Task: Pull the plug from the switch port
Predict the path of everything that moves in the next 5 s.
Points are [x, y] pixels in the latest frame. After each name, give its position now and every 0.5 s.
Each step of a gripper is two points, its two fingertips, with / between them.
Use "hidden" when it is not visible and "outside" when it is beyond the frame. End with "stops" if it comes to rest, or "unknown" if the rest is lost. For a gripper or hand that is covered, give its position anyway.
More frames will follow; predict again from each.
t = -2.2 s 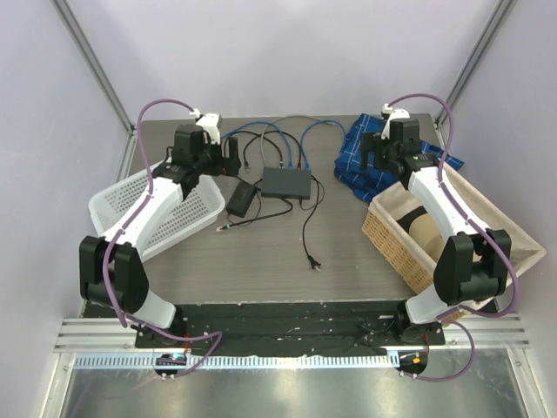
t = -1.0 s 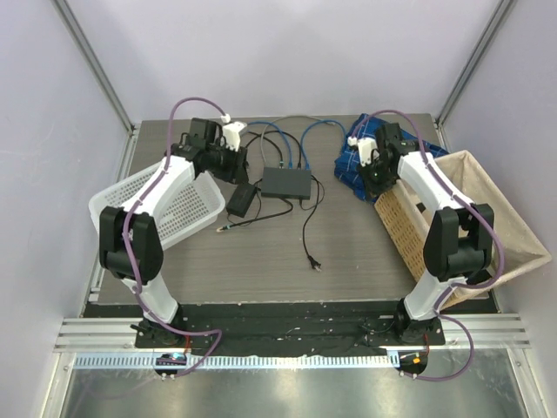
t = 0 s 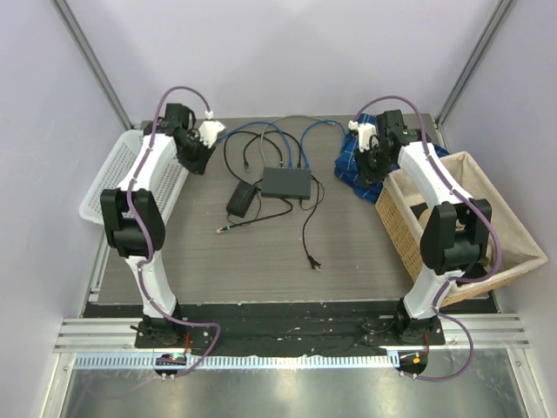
black network switch: [286, 183] [286, 183] [286, 183] [286, 183] [286, 183] [287, 184] [287, 185] [287, 184] [288, 184] [287, 188] [284, 202]
black power adapter: [241, 199] [241, 199] [241, 199] [241, 199] [241, 199] [241, 199] [241, 199] [241, 199] [241, 199] [239, 203] [235, 216]
grey ethernet cable: [285, 132] [285, 132] [285, 132] [285, 132] [285, 132] [285, 132] [285, 132] [285, 132] [285, 132] [283, 134] [274, 143]
blue ethernet cable: [322, 138] [322, 138] [322, 138] [322, 138] [322, 138] [322, 138] [323, 138] [323, 138] [324, 138] [318, 141] [300, 147]
blue ethernet cable: [259, 137] [259, 137] [259, 137] [259, 137] [259, 137] [259, 137] [260, 137] [261, 137] [261, 137] [259, 141] [251, 155]
black ethernet cable: [272, 145] [272, 145] [272, 145] [272, 145] [272, 145] [273, 146] [273, 146] [273, 146] [273, 146] [269, 151] [254, 165]
long black cable with teal-banded plugs: [256, 179] [256, 179] [256, 179] [256, 179] [256, 179] [256, 180] [257, 180] [257, 181] [257, 180] [256, 185] [253, 202]
robot's left gripper: [202, 170]/[206, 173] [235, 182]/[252, 183] [224, 207]/[242, 207] [226, 203]/[243, 205] [249, 152]/[265, 153] [260, 168]/[273, 167] [266, 172]/[278, 172] [266, 174]/[278, 175] [272, 161]/[284, 162] [274, 170]/[285, 171] [265, 196]/[276, 197]
robot's right gripper: [359, 185]/[361, 184] [326, 156]/[350, 148] [297, 171]/[316, 165] [291, 174]/[310, 167] [293, 181]/[312, 174] [300, 191]/[318, 183] [302, 195]/[316, 189] [302, 195]/[315, 189] [302, 195]/[315, 190] [301, 198]/[315, 192] [305, 208]/[318, 200]

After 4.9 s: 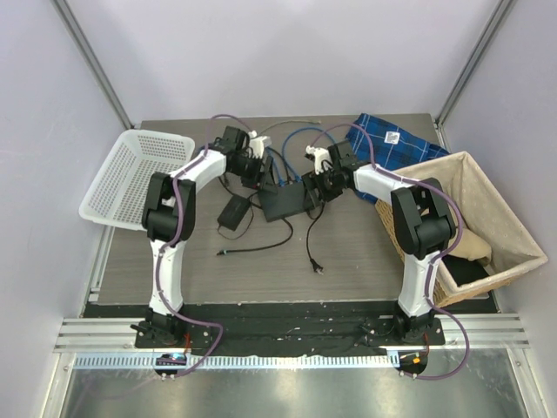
black network switch: [285, 201] [283, 206] [283, 206] [283, 206] [286, 208] [289, 216] [291, 220] stops
black power adapter: [234, 212] [237, 236] [237, 236] [237, 237] [246, 250] [274, 269] [296, 273] [300, 274] stops
grey ethernet cable: [277, 142] [262, 149] [262, 149] [262, 150] [254, 157] [236, 176] [226, 190] [225, 192] stops
blue ethernet cable: [304, 147] [282, 146] [282, 146] [280, 147] [264, 153] [240, 172] [230, 185] stops
blue ethernet cable: [252, 154] [241, 159] [241, 159] [240, 160] [235, 170] [229, 189] [228, 198] stops
black ethernet cable: [257, 162] [240, 177] [240, 178] [239, 179] [230, 200] [226, 234] [232, 246] stops
long black cable with teal-banded plugs: [254, 199] [249, 217] [249, 218] [249, 218] [254, 230] [268, 250] [280, 256] stops
robot's left gripper: [267, 191]/[278, 192] [260, 208]/[271, 210] [243, 178]/[256, 182] [254, 195]/[254, 195] [265, 214]/[265, 214] [278, 240]/[279, 240] [212, 184]/[222, 187] [209, 201]/[219, 202] [210, 211]/[216, 212] [207, 214]/[213, 215] [207, 210]/[217, 210]
robot's right gripper: [305, 206]/[318, 199] [297, 201]/[310, 194] [291, 193]/[306, 184] [312, 207]/[312, 207] [310, 200]/[310, 200] [303, 200]/[303, 200] [302, 196]/[307, 194] stops

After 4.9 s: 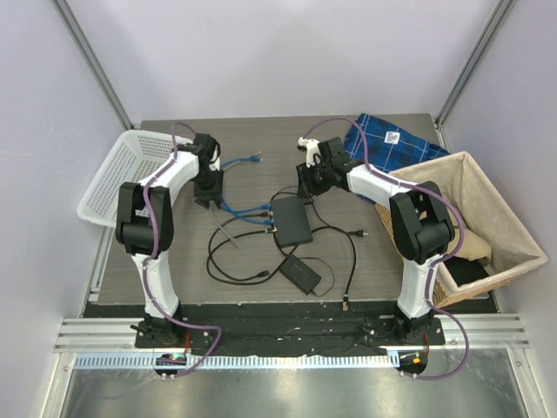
grey ethernet cable: [225, 196] [217, 194] [199, 193] [190, 168] [203, 121] [245, 130] [253, 144] stops
robot's left gripper: [209, 208]/[219, 207] [200, 213]/[200, 213] [165, 196]/[166, 196] [132, 158]/[133, 159] [174, 122]/[175, 122] [226, 123]/[227, 124] [223, 122]/[241, 136] [231, 122]/[254, 138] [244, 190]/[263, 197] [249, 193]/[267, 195] [255, 191]/[270, 193]
robot's right gripper: [298, 195]/[305, 192] [299, 195]/[306, 191] [297, 194]/[305, 190] [298, 194]/[305, 191] [298, 194]/[306, 191] [301, 195]/[310, 192] [305, 196]/[313, 192] [329, 177]/[341, 172] [318, 185]/[329, 180] [304, 204]/[317, 196] [296, 205]/[300, 203]

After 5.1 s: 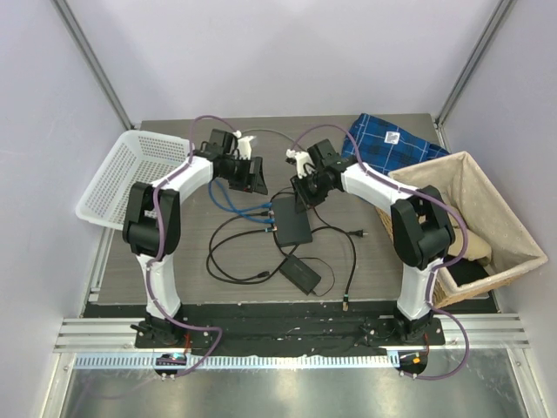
robot's left gripper: [252, 191]/[267, 192] [248, 195]/[263, 195] [252, 201]/[266, 201] [265, 200]/[272, 199] [267, 203]/[273, 203] [268, 204]/[274, 203] [269, 204]/[273, 204] [269, 204]/[274, 204] stops
robot's right gripper: [296, 211]/[299, 209] [285, 219]/[285, 219] stops

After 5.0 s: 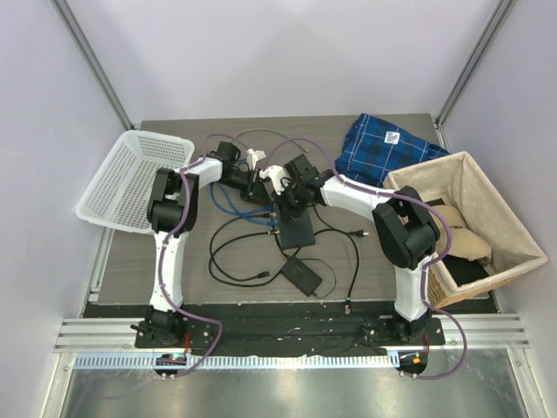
black network switch: [294, 225] [299, 228] [300, 232] [301, 238] [302, 239] [303, 239] [303, 233] [292, 219] stops
black power adapter: [301, 276] [307, 280] [311, 283] [318, 287] [319, 287] [320, 287] [319, 286] [315, 280] stops
blue ethernet cable: [231, 189] [235, 192] [236, 197] [236, 206] [236, 208] [236, 207] [235, 203] [226, 192] stops
blue ethernet cable: [231, 199] [234, 202] [234, 205] [234, 212] [233, 213] [234, 213] [234, 209] [228, 199] stops
black ethernet cable: [235, 249] [237, 252] [237, 257] [236, 267] stops
long black cable with teal-banded plugs: [285, 259] [290, 264] [293, 267] [297, 272] [298, 274] [299, 274] [298, 271] [291, 264] stops
robot's left gripper: [272, 206]/[273, 206] [276, 209]/[276, 209] [274, 218]/[274, 218] [271, 223]/[271, 222] [270, 227]/[273, 224] [272, 228]/[275, 226] [276, 217]/[276, 216] [265, 205]/[266, 205] [266, 207]/[268, 205] stops
robot's right gripper: [283, 219]/[283, 219] [284, 219]/[284, 219] [286, 220]/[286, 220] [286, 220]/[286, 220] [287, 221]/[287, 221] [288, 220]/[288, 220] [294, 207]/[294, 207] [299, 209]/[299, 209] [296, 214]/[296, 214] [291, 213]/[291, 213] [288, 213]/[288, 213]

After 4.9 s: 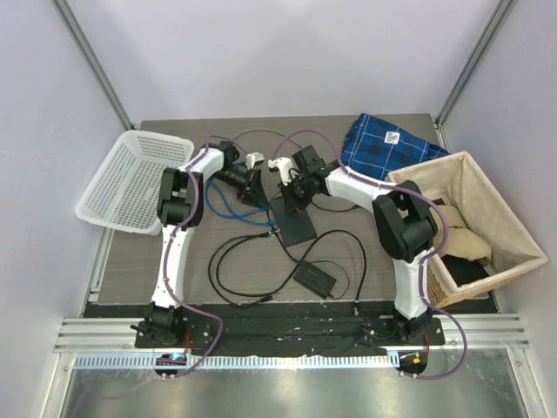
robot's left gripper: [268, 208]/[270, 206] [269, 208]/[270, 207] [269, 208]/[270, 207] [268, 208]/[270, 207] [268, 207]/[270, 206] [265, 211]/[266, 211] [263, 210]/[264, 210] [257, 210]/[258, 210] [246, 174]/[256, 177] [243, 206]/[254, 214] [248, 194]/[258, 204]
robot's right gripper: [288, 213]/[288, 213] [288, 213]/[288, 213] [288, 213]/[288, 213] [288, 213]/[288, 213] [288, 213]/[288, 213] [286, 214]/[286, 214] [285, 213]/[285, 213] [285, 213]/[285, 213] [286, 213]/[286, 213] [306, 190]/[306, 190] [310, 177]/[310, 177]

